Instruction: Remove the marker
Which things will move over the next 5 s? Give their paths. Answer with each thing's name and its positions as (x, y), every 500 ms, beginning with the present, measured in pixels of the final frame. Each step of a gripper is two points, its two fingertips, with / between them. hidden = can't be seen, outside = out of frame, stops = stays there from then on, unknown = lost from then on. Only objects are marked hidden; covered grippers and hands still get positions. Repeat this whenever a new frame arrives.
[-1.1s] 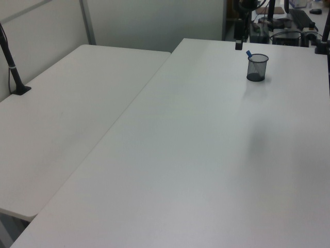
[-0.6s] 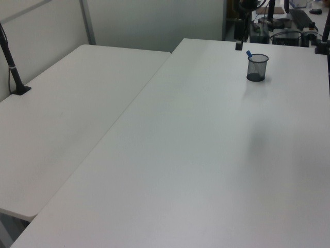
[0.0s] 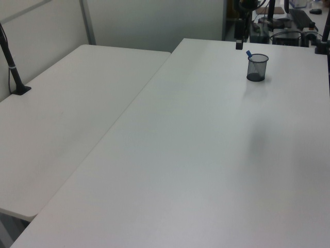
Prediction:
white marker with blue cap: (255, 64) (255, 64) (255, 64) (255, 64) (255, 64) (255, 64) (254, 58) (254, 56) (253, 66) (256, 82) (258, 92)
gripper: (245, 39)/(240, 49) (251, 31)/(247, 41) (255, 28)/(250, 37) (255, 37)/(251, 45) (249, 49)/(246, 55) (249, 54)/(247, 58) (249, 54)/(248, 55) (249, 30)/(249, 31) (244, 52)/(243, 53) (247, 74)/(247, 76) (245, 78)/(243, 85)

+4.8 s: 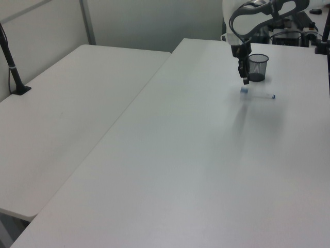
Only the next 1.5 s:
white marker with blue cap: (258, 94) (258, 90) stops
gripper: (248, 81)/(247, 84) (232, 70)/(229, 80) (232, 61)/(227, 73) (244, 43)/(237, 54)

